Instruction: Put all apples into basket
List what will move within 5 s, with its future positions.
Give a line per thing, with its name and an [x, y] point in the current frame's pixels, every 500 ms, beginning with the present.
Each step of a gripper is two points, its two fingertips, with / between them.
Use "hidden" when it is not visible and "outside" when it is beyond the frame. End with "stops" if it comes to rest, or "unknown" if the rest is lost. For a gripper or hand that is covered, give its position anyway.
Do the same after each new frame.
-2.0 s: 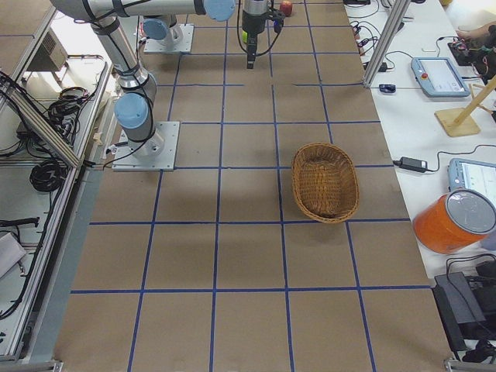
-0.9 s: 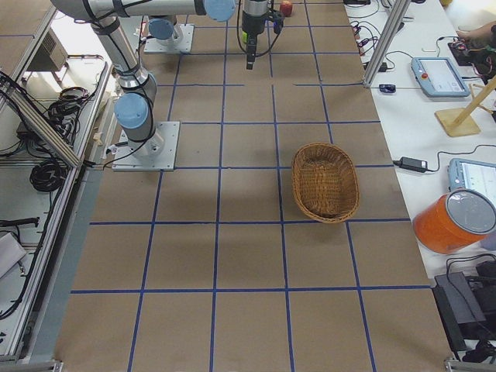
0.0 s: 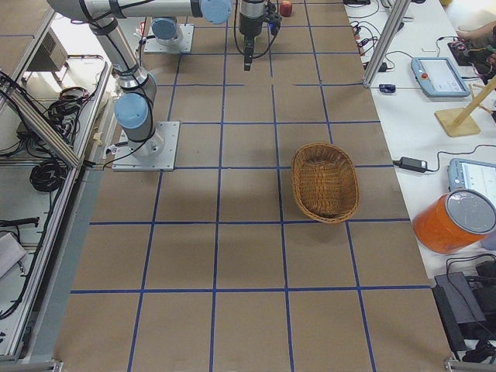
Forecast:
green apple: hidden hidden hidden hidden [272, 68] [274, 74] [274, 74] [274, 74] [274, 74] [274, 74] [278, 77]
robot's left gripper: [253, 28]/[251, 38] [251, 30]/[250, 40] [254, 31]/[256, 40] [267, 41]/[273, 48] [269, 67]/[278, 75] [268, 69]/[278, 78] [272, 32]/[278, 44] [266, 1]/[265, 12] outside/[257, 0] [258, 3]/[252, 11] [258, 8]/[253, 16]
robot's right gripper: [248, 57]/[247, 71] [247, 56]/[247, 71] [248, 57]/[247, 71] [252, 61]/[251, 75] [260, 69]/[259, 83] [269, 76]/[269, 90] [276, 75]/[276, 89] [281, 65]/[280, 77] [285, 56]/[282, 69] [281, 64]/[279, 77] [276, 68]/[274, 80]

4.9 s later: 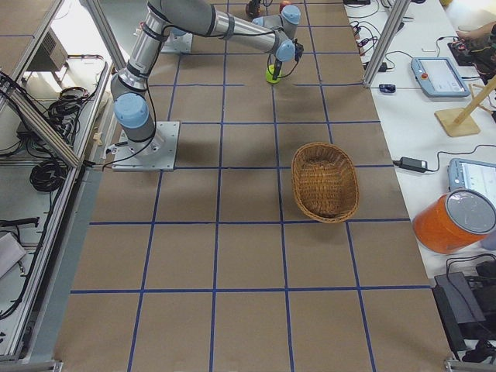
green apple: [274, 74] [287, 82] [301, 89] [310, 118] [316, 156] [323, 194] [326, 203] stops
dark purple apple: [253, 9] [261, 10] [270, 11] [273, 28] [273, 52] [273, 75] stops
robot's left gripper: [258, 8]/[252, 16] [260, 7]/[257, 14] [272, 6]/[272, 14] [276, 32]/[281, 40] [270, 68]/[278, 75] [270, 74]/[279, 82] [276, 53]/[285, 62] [288, 12]/[290, 23] outside outside [286, 1]/[283, 8]
robot's right gripper: [277, 67]/[274, 79] [277, 66]/[275, 77] [298, 75]/[296, 87] [317, 126]/[319, 140] [322, 177]/[328, 193] [324, 192]/[329, 208] [324, 184]/[331, 203] [318, 131]/[326, 148] [298, 69]/[302, 85] [272, 61]/[279, 75] [267, 69]/[275, 82]

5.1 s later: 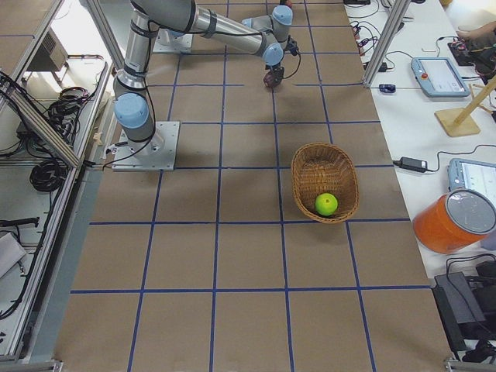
dark purple apple: [273, 78] [273, 78] [274, 78] [287, 87] [312, 110] [319, 143] [319, 180] [317, 185] stops
red apple: [285, 9] [285, 7] [280, 9] [274, 21] [270, 43] [269, 62] [270, 79] stops
robot's left gripper: [287, 3]/[283, 10] [288, 2]/[285, 8] [280, 3]/[279, 9] [273, 16]/[275, 22] [269, 41]/[273, 48] [264, 68]/[271, 75] [267, 66]/[277, 73] [268, 30]/[276, 39] outside/[262, 3] outside outside
robot's right gripper: [267, 70]/[275, 83] [267, 70]/[275, 84] [268, 74]/[275, 87] [279, 73]/[285, 85] [312, 99]/[314, 113] [321, 147]/[320, 163] [318, 174]/[317, 189] [320, 175]/[318, 194] [318, 138]/[318, 156] [295, 75]/[298, 91] [282, 58]/[282, 73]

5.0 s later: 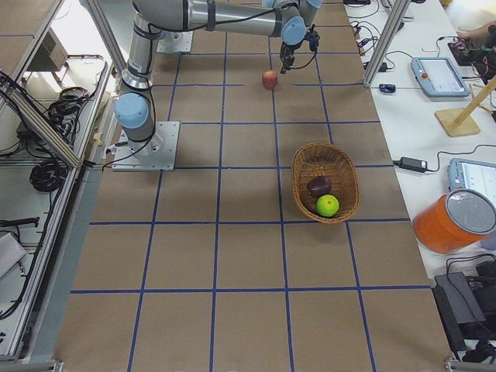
red apple: [270, 79] [270, 79] [270, 79] [270, 79] [270, 79] [284, 100] [299, 121] [312, 142] [315, 157] [319, 166] [324, 167]
robot's right gripper: [282, 58]/[282, 73] [278, 62]/[277, 75] [273, 69]/[272, 81] [273, 71]/[272, 83] [269, 73]/[268, 86] [277, 70]/[277, 81] [294, 89]/[294, 102] [312, 138]/[313, 153] [314, 159]/[315, 173] [316, 156]/[318, 174] [307, 118]/[310, 135]

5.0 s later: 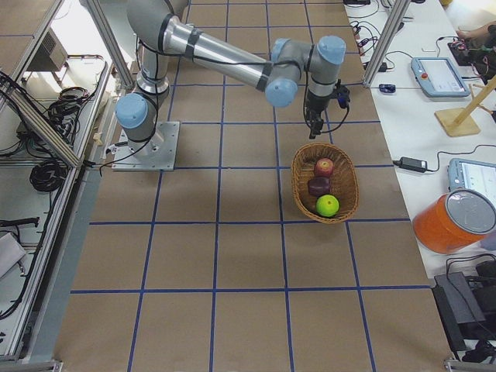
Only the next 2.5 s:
robot's right gripper: [307, 118]/[310, 135] [273, 68]/[276, 84] [263, 51]/[266, 66] [257, 52]/[259, 68] [256, 48]/[256, 63] [255, 48]/[254, 63]

